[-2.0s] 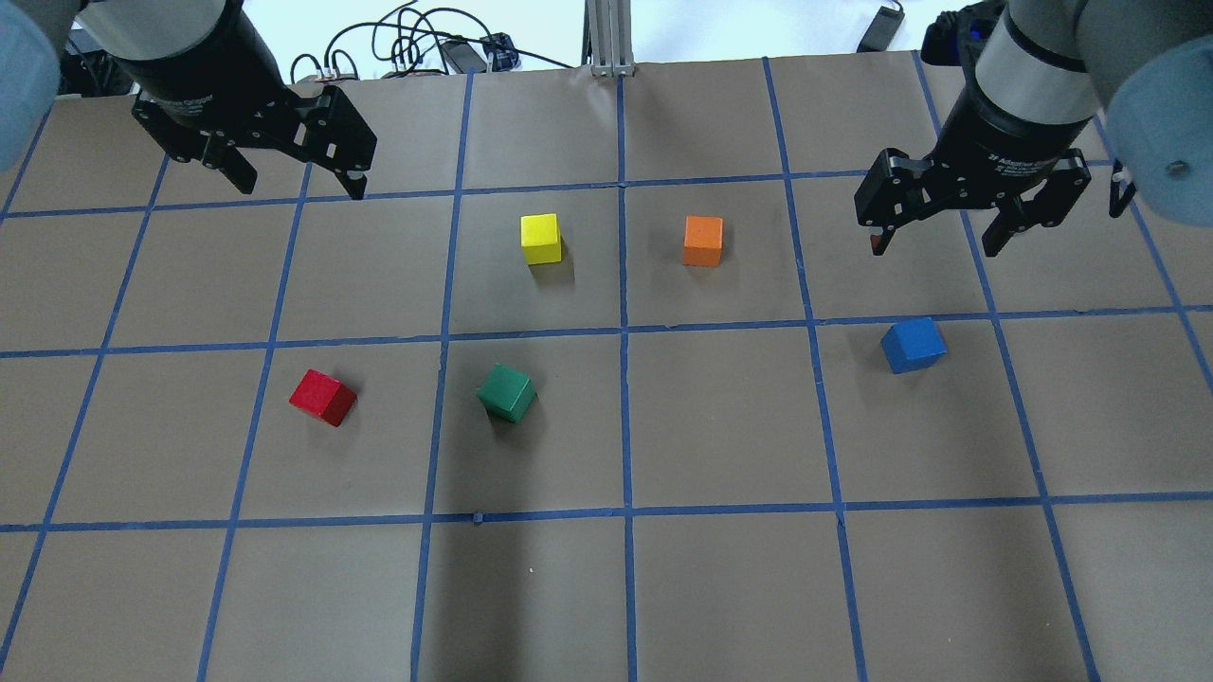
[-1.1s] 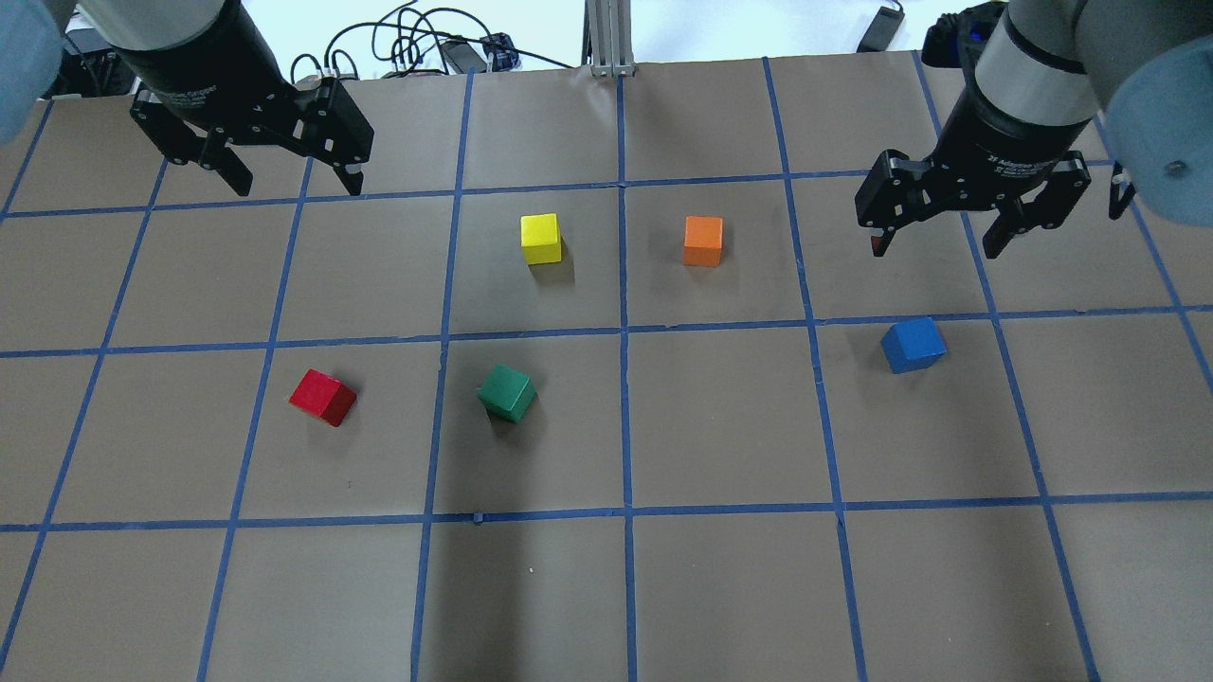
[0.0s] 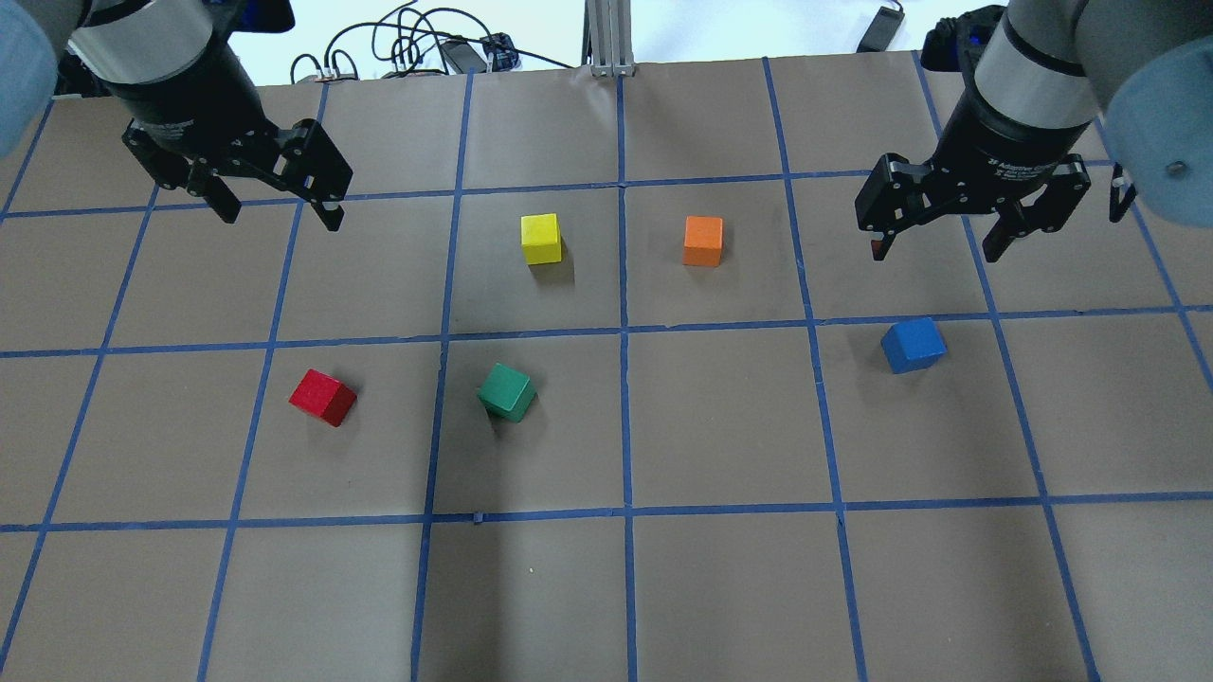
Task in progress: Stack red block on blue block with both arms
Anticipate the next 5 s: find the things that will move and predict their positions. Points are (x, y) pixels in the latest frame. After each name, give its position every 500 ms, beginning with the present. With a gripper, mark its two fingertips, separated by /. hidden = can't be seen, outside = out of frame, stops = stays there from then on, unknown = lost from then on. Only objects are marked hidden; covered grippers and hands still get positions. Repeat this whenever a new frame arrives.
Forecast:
red block: (322, 398) (322, 398) (322, 398) (322, 398) (321, 394) (321, 385) (364, 331) (505, 313) (598, 328) (618, 332) (627, 331)
robot's left gripper: (240, 216)/(335, 222) (237, 274)/(317, 280) (271, 324)/(338, 336) (282, 365)/(343, 379) (295, 383)/(354, 400) (305, 366)/(340, 376) (335, 312)/(374, 316) (497, 288)/(540, 290) (581, 312)/(622, 314) (597, 313)/(637, 314) (572, 280)/(640, 281)
robot's right gripper: (880, 251)/(983, 253) (879, 262)/(982, 264) (880, 280)/(982, 281) (885, 248)/(990, 250) (879, 241)/(984, 243) (878, 244)/(982, 246) (878, 242)/(982, 245) (878, 246)/(982, 249) (881, 249)/(985, 250) (880, 258)/(984, 260) (879, 267)/(981, 268)

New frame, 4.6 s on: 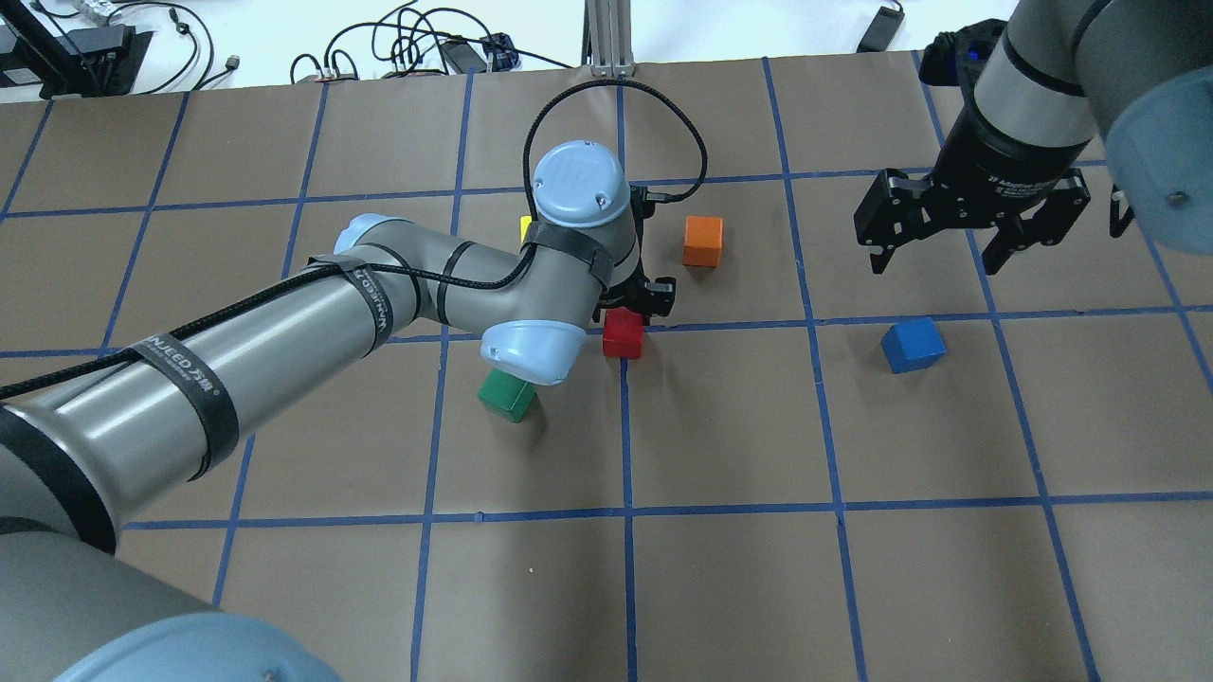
robot's left gripper: (599, 311)/(641, 313) (551, 258)/(622, 259) (420, 202)/(505, 208) (294, 197)/(389, 207) (283, 206)/(376, 217) (249, 220)/(346, 229) stops
robot's right gripper: (879, 264)/(983, 265) (878, 266)/(981, 268) (870, 282)/(971, 285) (816, 273)/(907, 276) (714, 264)/(791, 257) (659, 285)/(728, 270) (627, 300)/(693, 285) (616, 313)/(680, 297) (613, 324)/(676, 308) (612, 329)/(675, 313) (614, 325)/(662, 312)

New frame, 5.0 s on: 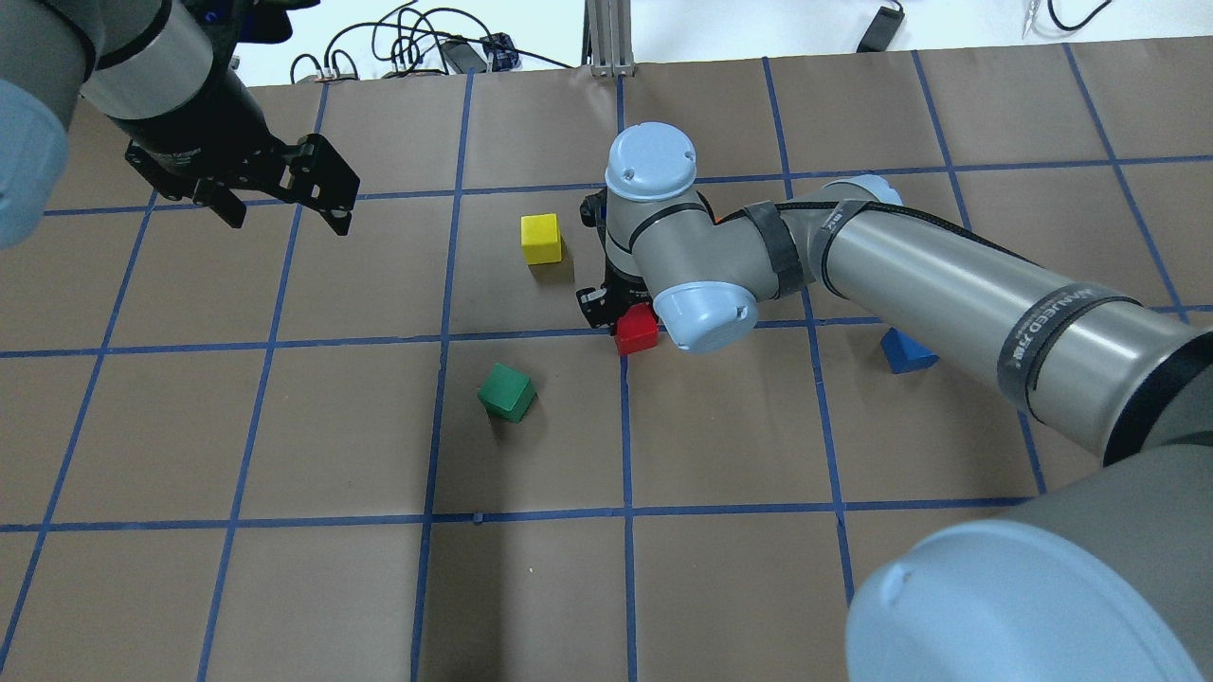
red block: (635, 328) (635, 307) (717, 272) (813, 267) (873, 283) (892, 300) (911, 316) (928, 330) stops
robot's right gripper: (616, 324)/(660, 313) (618, 306)/(655, 297) (687, 265)/(731, 258) (797, 257)/(843, 256) (858, 277)/(903, 272) (900, 301)/(943, 294) (901, 317)/(943, 308) (909, 323)/(951, 315) (911, 325)/(954, 317) (899, 324)/(971, 311) (913, 300)/(988, 287)

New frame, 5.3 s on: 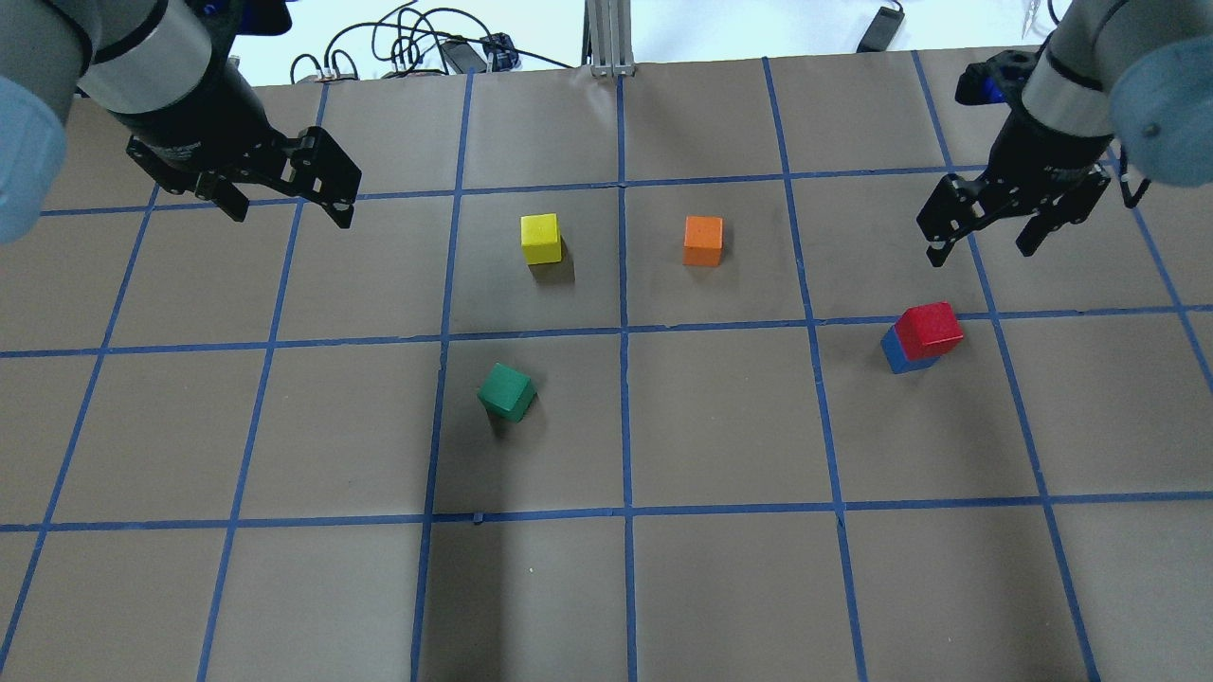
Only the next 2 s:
robot's right gripper: (937, 257)/(1022, 247) (890, 228)/(989, 218) (874, 237)/(974, 227) (873, 259)/(974, 250) (875, 265)/(978, 256)

